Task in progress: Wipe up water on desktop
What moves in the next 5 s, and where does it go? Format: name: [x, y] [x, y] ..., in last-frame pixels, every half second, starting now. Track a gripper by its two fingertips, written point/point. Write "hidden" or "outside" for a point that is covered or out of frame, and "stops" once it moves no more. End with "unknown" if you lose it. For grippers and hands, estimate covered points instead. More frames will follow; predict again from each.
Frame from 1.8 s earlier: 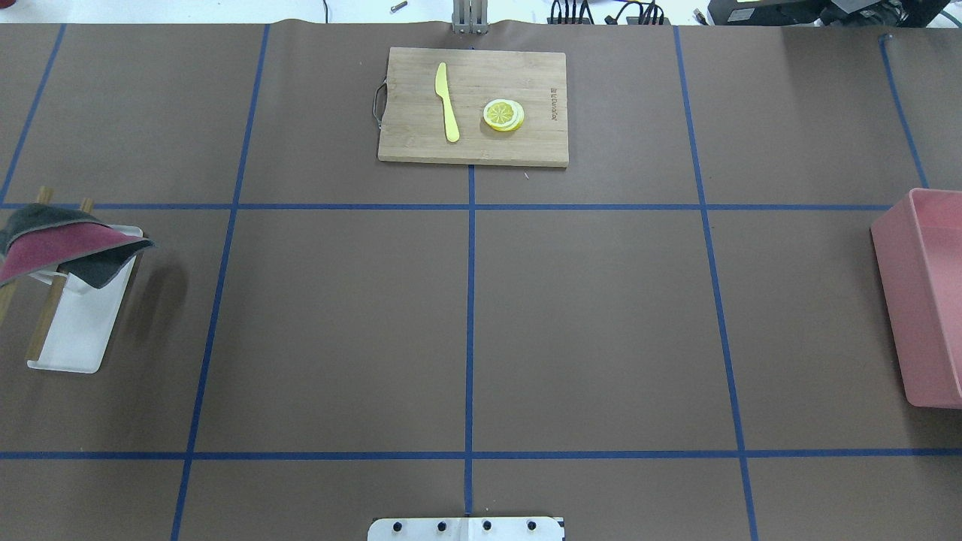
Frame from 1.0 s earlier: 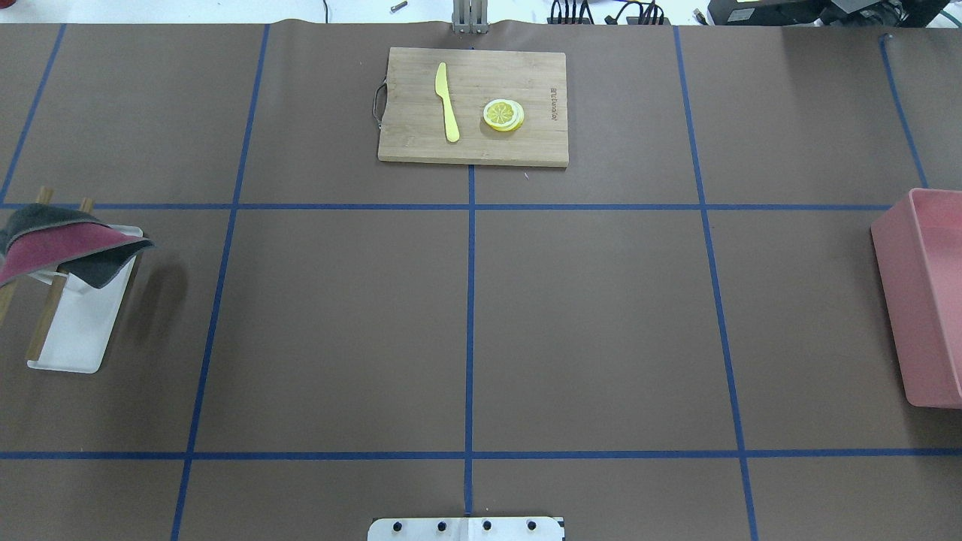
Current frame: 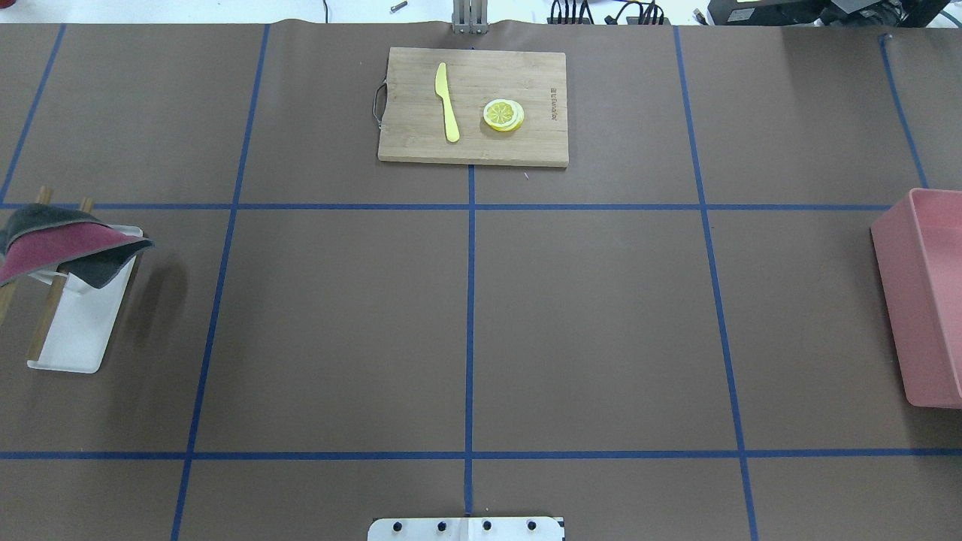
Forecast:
robot's left gripper: outside outside outside outside outside outside/[4, 142] outside/[20, 165] outside/[36, 181] outside/[52, 201] [19, 206]/[50, 208] [29, 210]/[31, 210]

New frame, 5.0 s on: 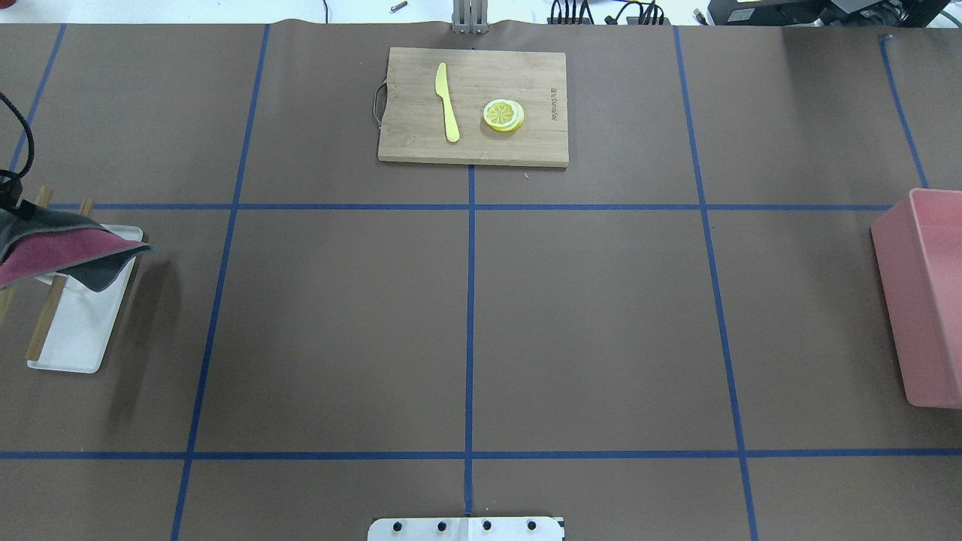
grey and pink cloth: [63, 248] [57, 220] [56, 188] [132, 139] [236, 151] [330, 177] [417, 202] [463, 227] [488, 245] [499, 250] [502, 252]
robot's left gripper: [29, 210]/[30, 210] [11, 194]/[11, 194] [9, 151]/[9, 151] [93, 90]/[93, 89] [220, 111]/[220, 110] [300, 127]/[300, 126] [398, 158]/[398, 158] [461, 187]/[461, 187] [482, 207]/[482, 207] [495, 215]/[495, 215] [489, 217]/[489, 217]
robot's right gripper: outside outside outside [945, 142]/outside [796, 114]/[857, 106] [600, 183]/[655, 162] [522, 247]/[574, 218] [505, 263]/[556, 231] [511, 260]/[540, 242] [511, 260]/[539, 242] [523, 251]/[525, 250]

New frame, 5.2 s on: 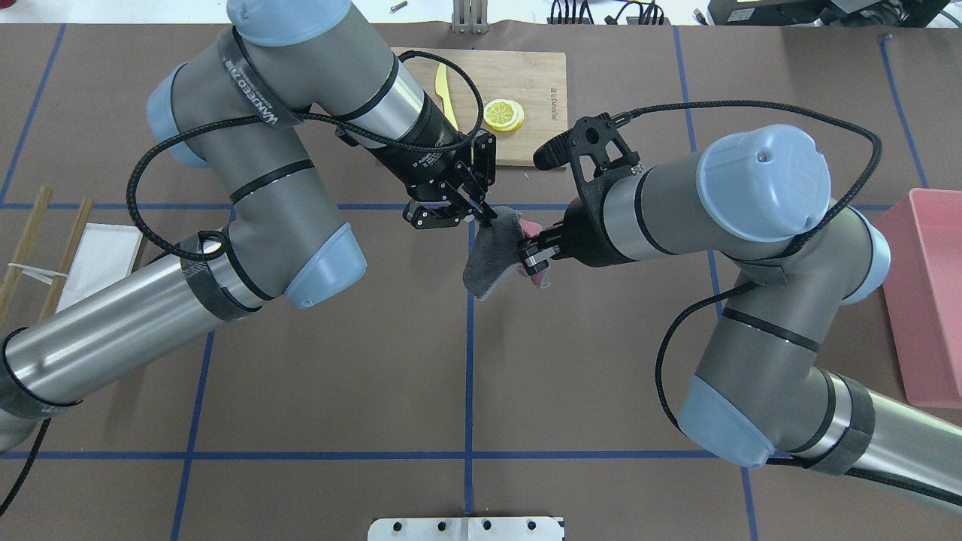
grey and pink cloth: [504, 252] [528, 233] [605, 211] [678, 229] [704, 264] [718, 280] [698, 297] [668, 320] [629, 355] [618, 360] [655, 306]
robot's left gripper: [486, 218]/[487, 217] [416, 199]/[455, 160] [307, 151]/[358, 111] [252, 145]/[310, 116] [164, 121]/[230, 103] [76, 123]/[146, 114] [45, 119]/[118, 113] [43, 118]/[116, 112] [36, 113]/[109, 106] stops
robot's right gripper: [523, 250]/[525, 249] [548, 231]/[550, 230] [625, 206]/[627, 205] [698, 223]/[699, 222] [720, 257]/[721, 256] [729, 268]/[731, 267] [710, 288]/[711, 287] [666, 318]/[667, 317] [615, 364]/[617, 363] [603, 373]/[605, 372] [646, 313]/[648, 313]

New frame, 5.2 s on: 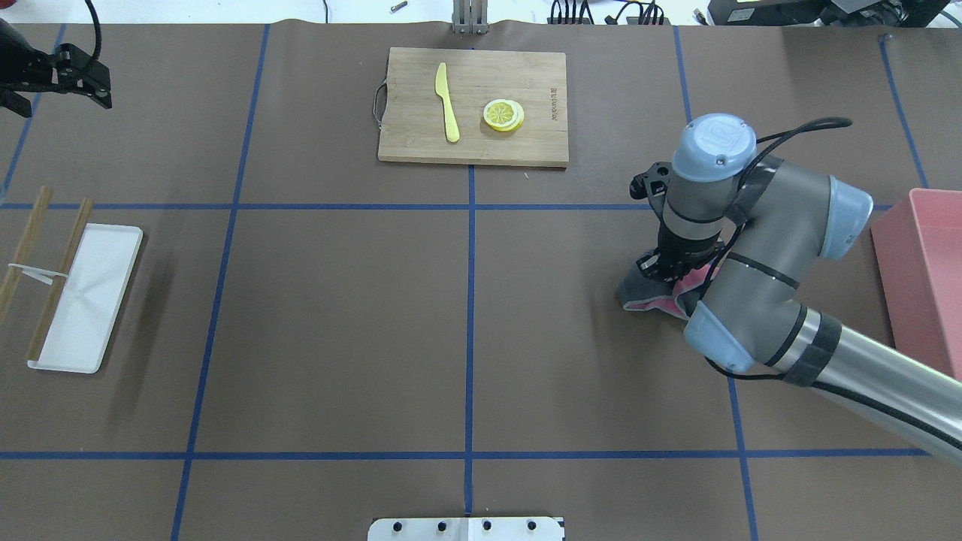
grey and pink cloth: [667, 287] [714, 235] [691, 260] [633, 337] [591, 387] [604, 359] [639, 298] [680, 229] [702, 174] hidden hidden
robot's left gripper: [31, 108]/[105, 100] [30, 108]/[104, 101] [27, 112]/[102, 104] [26, 112]/[100, 105] [26, 115]/[100, 108] [28, 117]/[102, 109] [29, 116]/[103, 109] [29, 116]/[103, 109] [5, 127]/[80, 119] outside outside
robot's right gripper: [671, 285]/[673, 284] [731, 225]/[733, 224] [702, 245]/[703, 244] [630, 333]/[632, 332] [574, 387]/[576, 387] [596, 345]/[597, 345] [641, 283]/[643, 282] [690, 220]/[692, 220] [759, 144]/[761, 144] [923, 90]/[926, 90] outside

